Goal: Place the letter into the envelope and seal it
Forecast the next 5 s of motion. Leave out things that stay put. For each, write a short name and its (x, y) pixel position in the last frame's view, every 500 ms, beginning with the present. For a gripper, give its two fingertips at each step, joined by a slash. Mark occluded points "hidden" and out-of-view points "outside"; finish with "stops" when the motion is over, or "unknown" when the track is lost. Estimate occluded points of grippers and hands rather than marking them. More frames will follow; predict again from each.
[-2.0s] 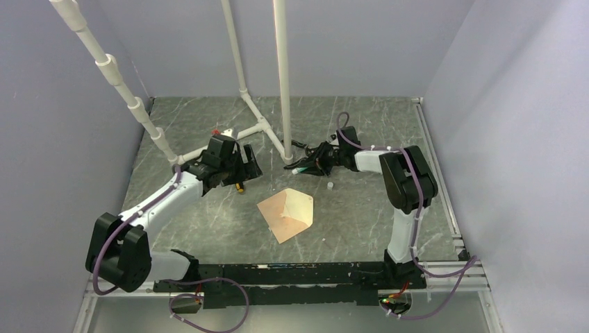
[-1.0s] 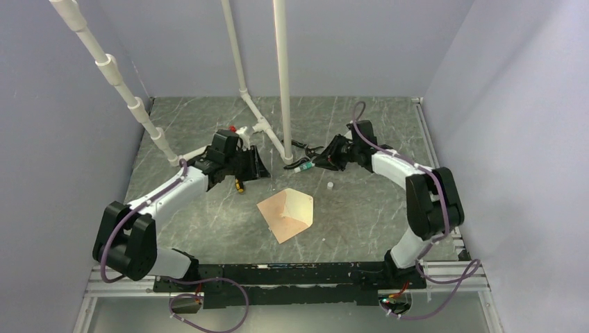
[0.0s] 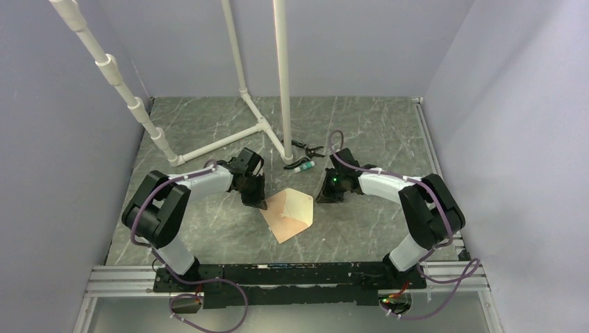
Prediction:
robot's right gripper: (317, 200)/(317, 200) (307, 201)/(308, 201) (293, 204)/(295, 205) (293, 213)/(294, 212) (287, 213)/(289, 212) (285, 214)/(287, 212) (283, 215)/(287, 213) (281, 215)/(285, 213) (283, 215)/(287, 213) (290, 217)/(295, 214) (290, 209)/(293, 207)

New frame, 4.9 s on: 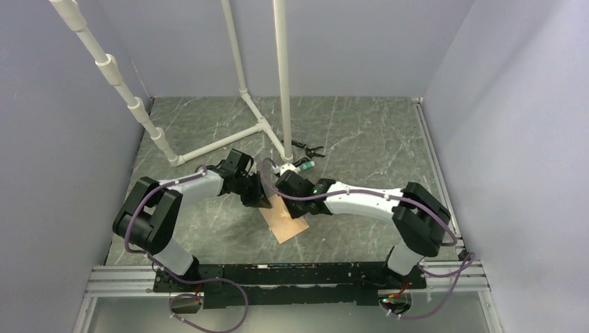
robot's left gripper: (270, 206)/(270, 206) (277, 191)/(277, 190) (281, 192)/(281, 192) (282, 187)/(283, 187) (282, 182)/(284, 181) (285, 183)/(286, 182) (285, 193)/(286, 192) stops
robot's right gripper: (291, 211)/(294, 210) (285, 207)/(288, 206) (284, 214)/(288, 212) (292, 197)/(296, 195) (305, 193)/(309, 192) (294, 209)/(298, 207) (294, 209)/(298, 207) (291, 201)/(294, 200) (286, 203)/(288, 202) (286, 206)/(287, 205) (288, 209)/(289, 208)

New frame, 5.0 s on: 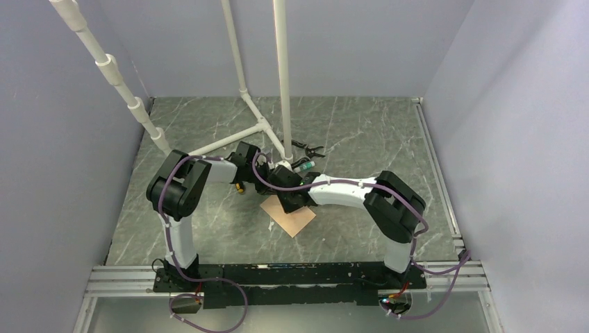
robot's right gripper: (288, 209)/(289, 209) (291, 210)/(293, 209) (285, 197)/(287, 196) (284, 204)/(287, 203) (286, 209)/(287, 208) (290, 210)/(290, 209) (288, 205)/(290, 205) (291, 210)/(293, 209) (294, 211)/(295, 211) (286, 199)/(288, 199) (288, 207)/(289, 207)

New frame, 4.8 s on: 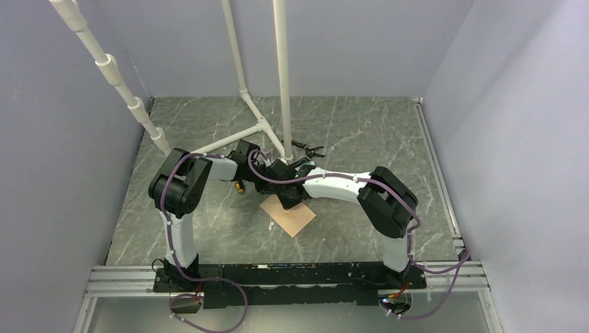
robot's left gripper: (285, 194)/(285, 194) (285, 194)/(285, 194) (285, 194)/(285, 194) (285, 194)/(285, 194) (285, 194)/(285, 194) (285, 194)/(285, 194) (282, 185)/(288, 182) (263, 167)/(280, 163) (244, 163)/(265, 160) (242, 167)/(263, 163) (242, 167)/(263, 163)
robot's right gripper: (288, 206)/(289, 205) (290, 210)/(291, 210) (290, 210)/(291, 210) (290, 211)/(292, 211) (289, 211)/(292, 210) (289, 211)/(293, 209) (305, 181)/(314, 180) (322, 181)/(338, 182) (308, 165)/(323, 169) (307, 163)/(320, 167) (310, 168)/(318, 169)

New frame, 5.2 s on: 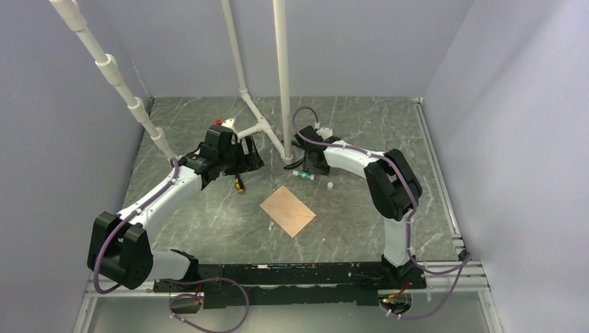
green and white glue stick: (304, 175) (302, 178) (302, 177) (301, 174) (298, 176) (290, 171) (282, 160) (275, 143) (274, 132) (270, 119) (268, 114)
robot's left gripper: (241, 168)/(262, 163) (242, 167)/(263, 163) (243, 167)/(263, 162) (243, 167)/(263, 161) (250, 167)/(270, 161) (265, 169)/(281, 163) (272, 154)/(280, 152) (275, 142)/(278, 142) (278, 138)/(279, 138) (276, 119)/(277, 120) (275, 114)/(274, 116)
robot's right gripper: (311, 170)/(322, 172) (302, 174)/(318, 171) (303, 183)/(315, 175) (307, 180)/(311, 177) (304, 183)/(308, 180) (295, 178)/(299, 175) (281, 162)/(285, 160) (275, 152)/(278, 150) (270, 150)/(280, 145) (276, 133)/(276, 133) (276, 129)/(275, 128)

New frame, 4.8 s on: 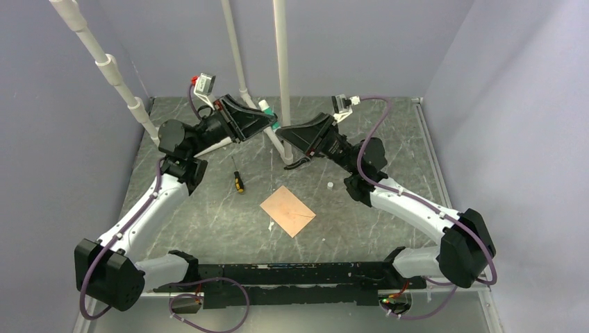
green and white glue stick: (270, 114) (263, 113) (260, 116) (263, 114) (266, 110) (265, 109) (264, 107) (262, 106) stops
robot's left gripper: (275, 115)/(275, 116) (270, 111)/(270, 112) (259, 116)/(262, 116) (268, 115)/(270, 116) (272, 109)/(272, 111) (268, 105)/(269, 107) (263, 100)/(265, 101) stops
robot's right gripper: (276, 129)/(276, 128) (270, 125)/(271, 123) (263, 130)/(270, 124) (288, 130)/(299, 119) (275, 125)/(274, 123) (269, 120)/(269, 118) (265, 113)/(270, 108) (280, 124)/(300, 107) (267, 122)/(268, 119) stops

